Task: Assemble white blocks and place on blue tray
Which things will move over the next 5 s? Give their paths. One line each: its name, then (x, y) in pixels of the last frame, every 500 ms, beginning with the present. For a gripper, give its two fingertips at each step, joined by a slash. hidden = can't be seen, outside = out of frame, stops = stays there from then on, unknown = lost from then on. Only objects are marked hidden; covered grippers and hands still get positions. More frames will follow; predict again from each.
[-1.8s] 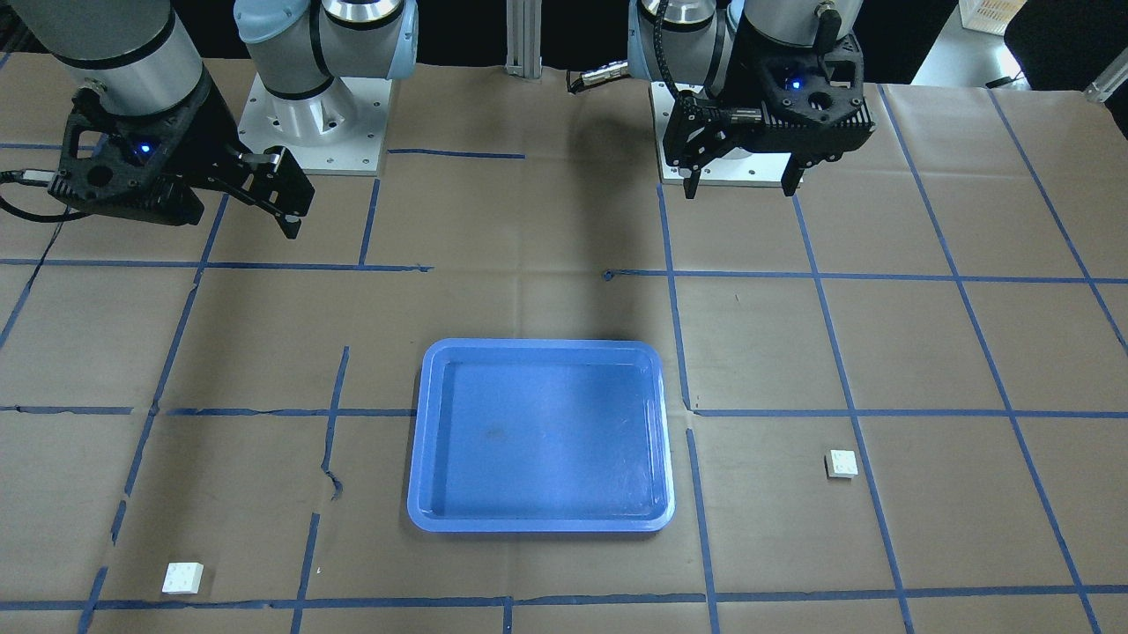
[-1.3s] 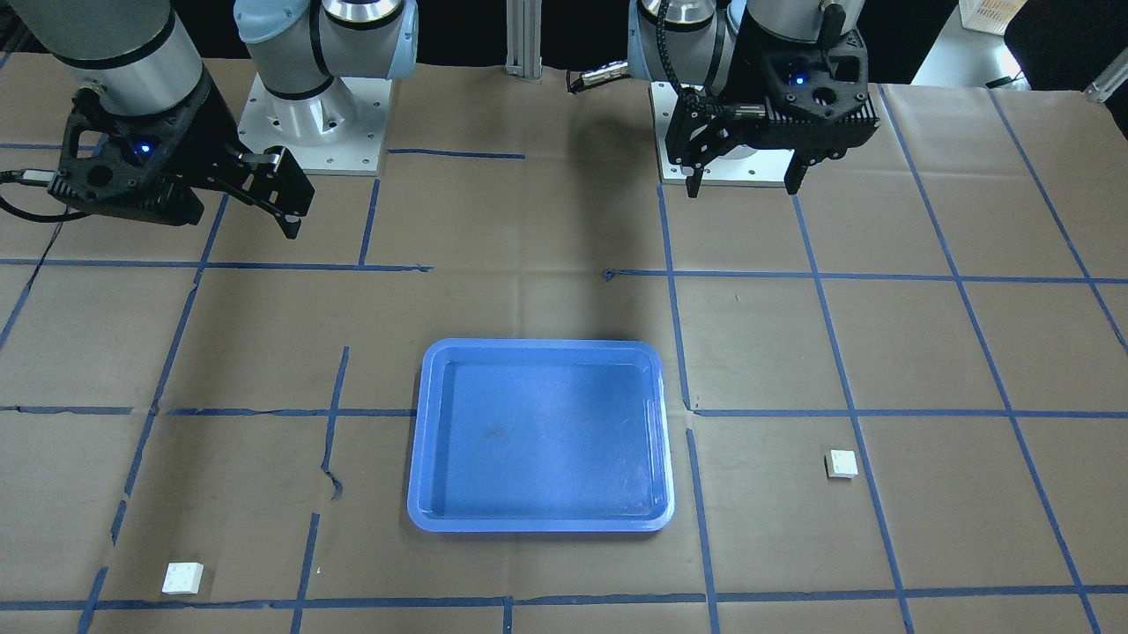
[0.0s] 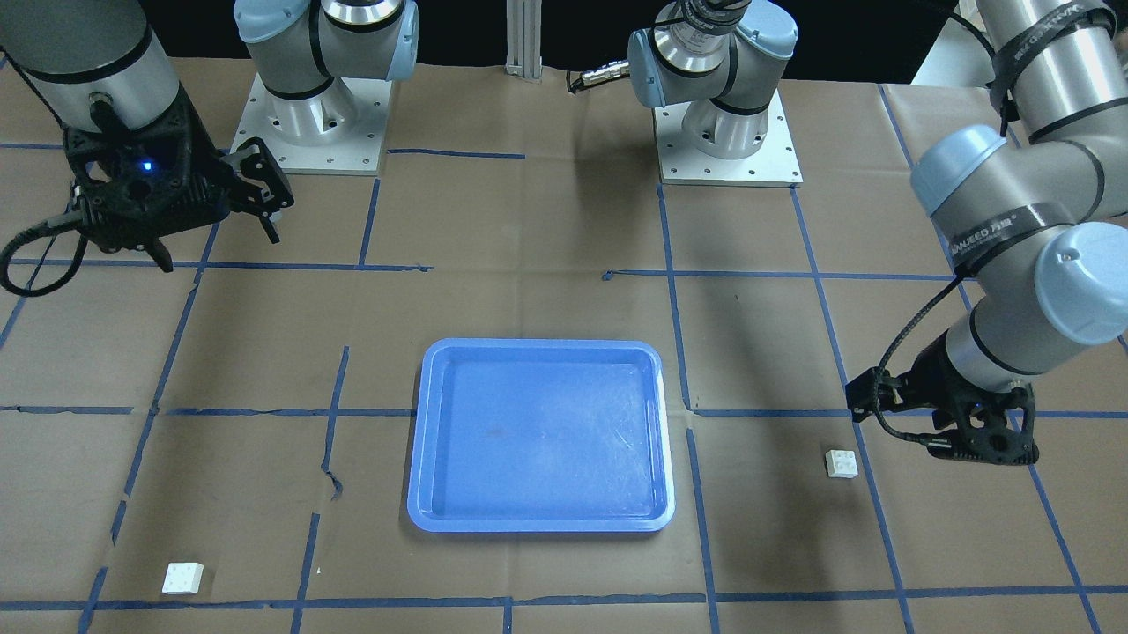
small white block: (841, 463) (841, 463) (844, 465) (848, 468) (801, 463) (651, 439) (575, 420) (555, 410) stops
robot's left gripper: (929, 421)/(855, 415) (889, 476)/(825, 467) (873, 468)/(813, 458) (851, 462)/(824, 458) (828, 467)/(802, 460) (669, 453)/(649, 436) (579, 427)/(570, 405) (560, 421)/(558, 398) (559, 423)/(556, 399) (563, 433)/(557, 378) (621, 348)/(604, 282)
robot's right gripper: (273, 239)/(177, 265) (190, 283)/(115, 351) (59, 394)/(18, 488) (59, 474)/(35, 571) (107, 523)/(79, 615) (145, 550)/outside (171, 547)/(149, 629) (185, 536)/(167, 614) (194, 547)/(184, 593) (187, 559)/(181, 589) (172, 553)/(164, 585)

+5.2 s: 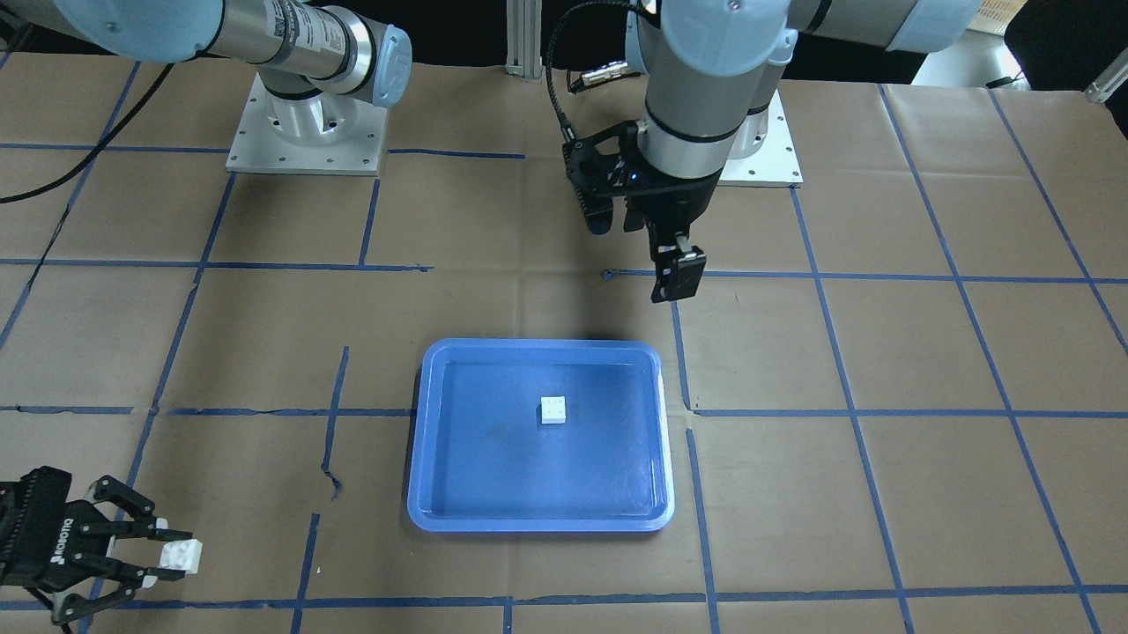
small white block: (180, 557) (287, 530) (380, 498) (447, 456) (496, 426) (509, 419) (522, 413) (530, 409) stops
robot's left gripper: (656, 301)/(630, 236) (731, 240)/(666, 191) (764, 215)/(678, 194) (767, 211)/(680, 195) (769, 211)/(681, 196) (770, 211)/(682, 196) (773, 214)/(684, 199) (775, 217)/(686, 202) (793, 222)/(704, 209) (818, 223)/(727, 211) (812, 219)/(722, 205)
robot's right gripper: (188, 542)/(181, 574) (289, 508)/(284, 539) (412, 483)/(407, 511) (489, 440)/(483, 465) (506, 412)/(501, 435) (525, 404)/(522, 426) (536, 399)/(533, 420) stops

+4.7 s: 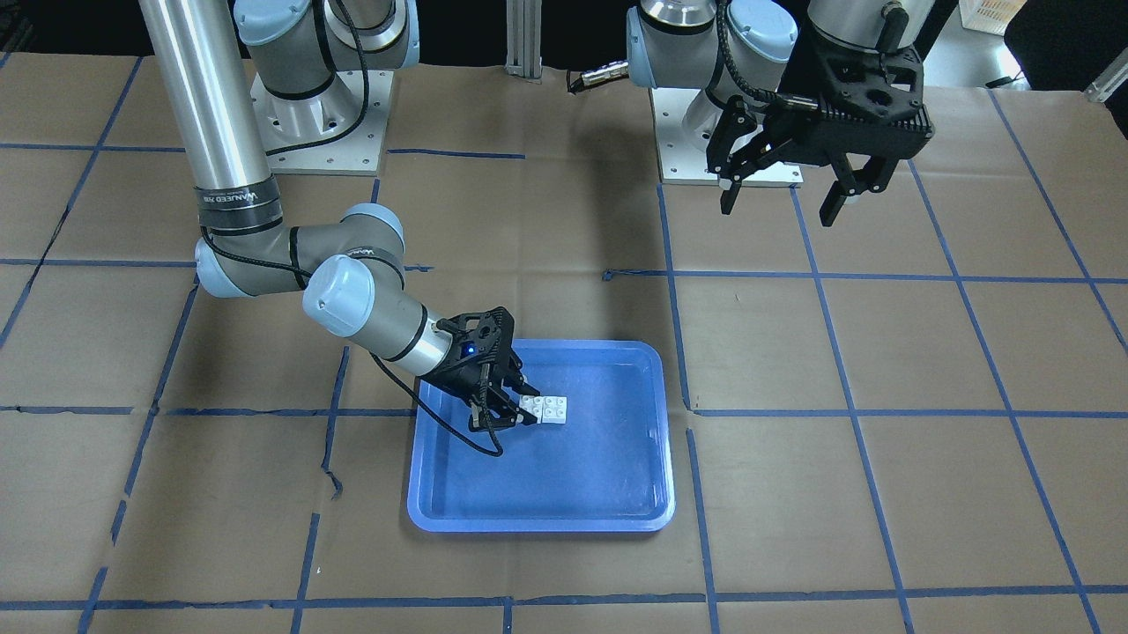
robot's right gripper: (537, 397)/(534, 419) (540, 397)/(538, 419) (540, 397)/(538, 419) (540, 397)/(537, 419) (541, 398)/(538, 420) (541, 397)/(538, 419) (541, 396)/(538, 419) (541, 393)/(538, 422) (539, 391)/(533, 433) (521, 403)/(501, 465) (443, 375)/(408, 438)

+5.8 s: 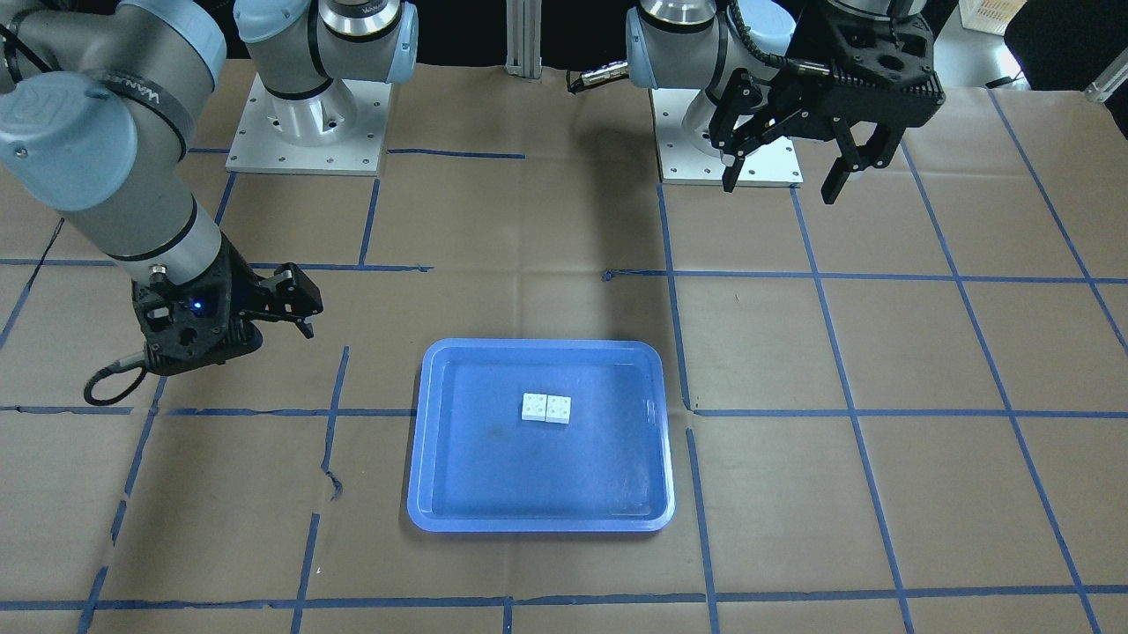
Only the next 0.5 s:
robot's right gripper: (311, 334)/(232, 359) (293, 267)/(204, 265)

